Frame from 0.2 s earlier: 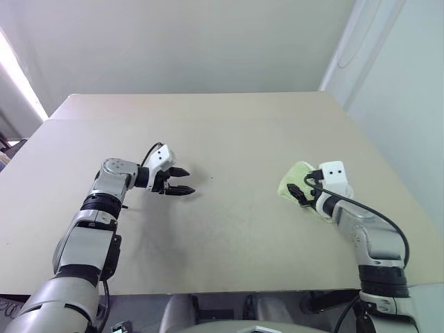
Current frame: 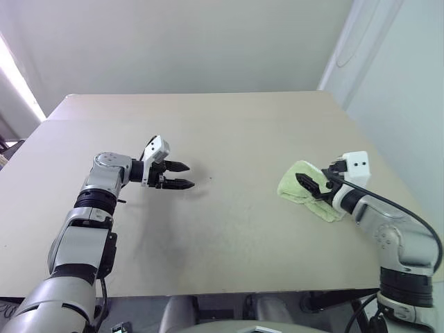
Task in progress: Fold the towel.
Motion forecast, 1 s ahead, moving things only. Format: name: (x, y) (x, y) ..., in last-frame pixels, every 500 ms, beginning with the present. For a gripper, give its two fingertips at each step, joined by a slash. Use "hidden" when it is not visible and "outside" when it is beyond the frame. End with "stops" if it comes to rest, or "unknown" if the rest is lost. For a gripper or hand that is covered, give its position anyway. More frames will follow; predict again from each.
right gripper: (296, 173)/(321, 170) (296, 195)/(315, 187) (293, 170)/(317, 159)

